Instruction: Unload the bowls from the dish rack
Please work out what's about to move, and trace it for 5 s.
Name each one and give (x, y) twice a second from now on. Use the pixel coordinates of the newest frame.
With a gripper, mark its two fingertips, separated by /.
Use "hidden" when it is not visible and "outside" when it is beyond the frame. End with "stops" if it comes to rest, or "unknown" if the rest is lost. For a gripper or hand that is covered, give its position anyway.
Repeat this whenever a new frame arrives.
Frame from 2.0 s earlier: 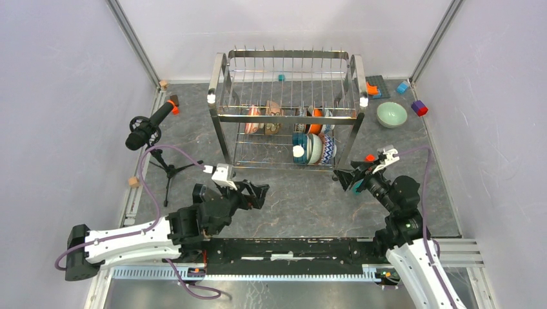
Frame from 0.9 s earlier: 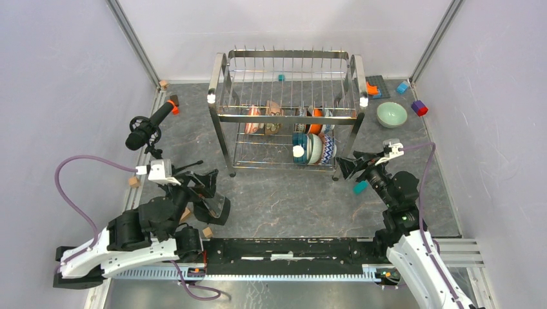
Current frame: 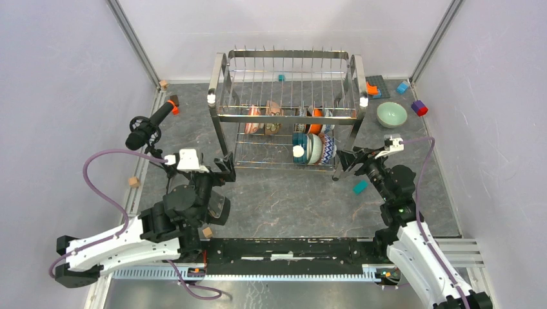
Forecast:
metal dish rack: (285, 108) (285, 108) (285, 108) (285, 105) (285, 100) stops
teal bowl with cream interior: (301, 149) (301, 149) (301, 149) (299, 143) (298, 138) stops
pale green bowl: (315, 149) (315, 149) (315, 149) (313, 144) (312, 139) stops
blue zigzag patterned bowl: (327, 149) (327, 149) (327, 149) (325, 145) (324, 141) stops
robot's left gripper: (204, 153)/(232, 152) (204, 143)/(229, 138) (212, 139)/(231, 133) (218, 129)/(231, 125) (220, 126)/(233, 121) (216, 124)/(237, 116) (208, 139)/(229, 131) (217, 160)/(236, 154) (256, 173)/(277, 175) (273, 149)/(294, 148) (278, 132)/(292, 129)
robot's right gripper: (338, 149)/(353, 147) (334, 147)/(349, 144) (334, 145)/(346, 143) (331, 142)/(340, 141) (330, 133)/(341, 133) (328, 135)/(347, 135) (332, 147)/(353, 145) (343, 163)/(365, 161) (343, 167)/(364, 166) (338, 164)/(357, 160) (336, 164)/(355, 159)

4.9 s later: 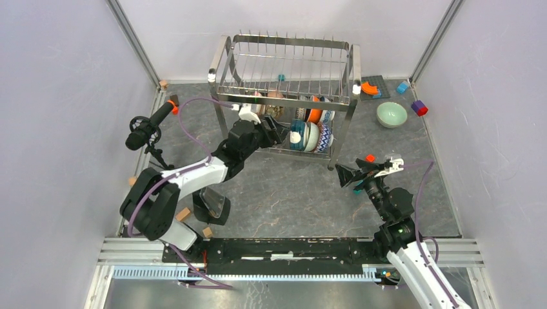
robot's left gripper: (275, 132)/(290, 129) (286, 136)/(298, 134) (293, 133)/(298, 132) (294, 133)/(298, 132) (294, 133)/(296, 132) (293, 129)/(293, 129) (288, 129)/(293, 128) (282, 137)/(293, 135) (290, 135)/(300, 135) stops

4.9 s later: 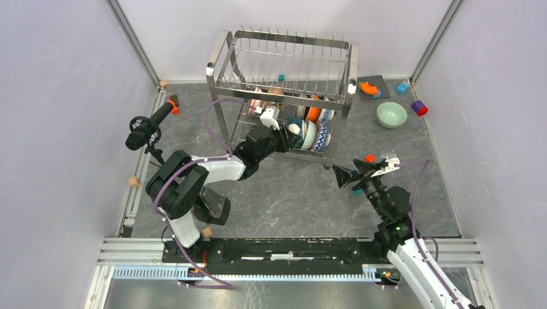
robot's left gripper: (294, 136)/(300, 137) (294, 136)/(298, 137) (291, 134)/(294, 134) (290, 133)/(292, 132) (289, 132)/(290, 131) (286, 121)/(287, 121) (283, 111)/(283, 111) (281, 116)/(282, 115) (276, 135)/(290, 132) (268, 142)/(283, 137) (270, 143)/(277, 140)

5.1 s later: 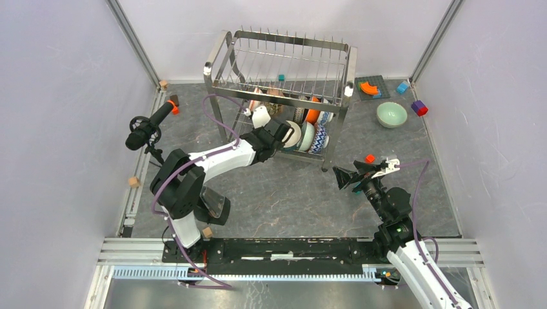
teal bowl with cream interior: (290, 135) (288, 135) (281, 135) (276, 159) (278, 187) (280, 197) (282, 199) stops
robot's left gripper: (271, 143)/(277, 141) (273, 141)/(273, 141) (263, 135)/(263, 135) (257, 158)/(257, 158) (262, 183)/(262, 183) (265, 191)/(265, 191) (268, 194)/(268, 194) (265, 196)/(265, 196) stops
robot's right gripper: (334, 166)/(353, 161) (334, 166)/(353, 161) (334, 164)/(354, 159) (336, 165)/(356, 161) (331, 188)/(349, 181) (329, 190)/(345, 184) (316, 200)/(331, 193) (298, 204)/(314, 196) (288, 196)/(303, 190) (289, 197)/(299, 192) (291, 199)/(295, 197)

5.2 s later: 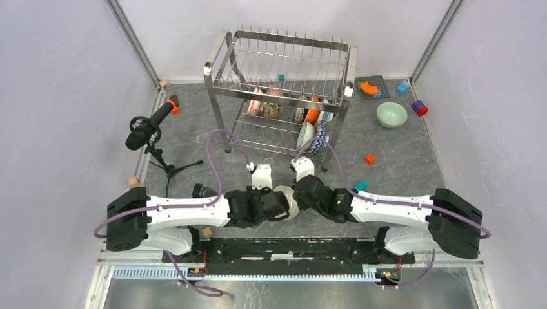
teal bowl with cream interior: (285, 203) (293, 210) (318, 207) (347, 185) (367, 165) (387, 152) (394, 152) (395, 149) stops
robot's left gripper: (269, 199)/(269, 199) (265, 200)/(283, 201) (255, 194)/(275, 197) (238, 181)/(262, 184) (236, 178)/(261, 183) (232, 184)/(256, 185) (235, 190)/(257, 188) (232, 196)/(254, 193) (233, 197)/(255, 194) (235, 188)/(258, 186) (255, 171)/(280, 171)
robot's right gripper: (295, 195)/(295, 195) (301, 200)/(301, 200) (330, 195)/(330, 195) (368, 180)/(368, 180) (388, 166)/(388, 166) (402, 157)/(402, 157) (407, 170)/(407, 170) (411, 160)/(411, 160) (402, 153)/(413, 163) (385, 126)/(400, 137) (354, 162)/(369, 167)

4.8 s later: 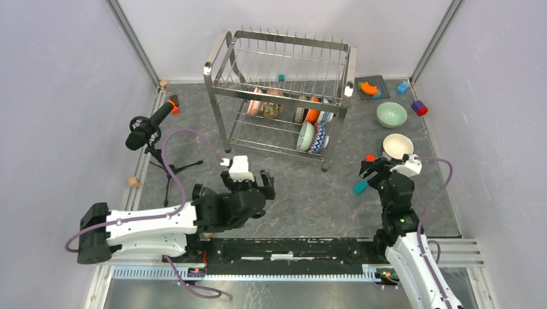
pale green bowl: (306, 137) (306, 137) (306, 137) (306, 137) (306, 137) (306, 137) (302, 137) (300, 137) (299, 135) (295, 133) (293, 144)
robot's left gripper: (247, 178)/(272, 177) (261, 155)/(284, 154) (279, 143)/(297, 144) (292, 139)/(306, 140) (303, 137)/(311, 138) (309, 134)/(310, 134) (305, 133)/(305, 133) (301, 131)/(301, 131) (299, 128)/(300, 128) (292, 127)/(292, 127) (287, 127)/(287, 127)
robot's right gripper: (364, 161)/(379, 169) (342, 169)/(356, 170) (337, 172)/(351, 170) (334, 174)/(348, 171) stops

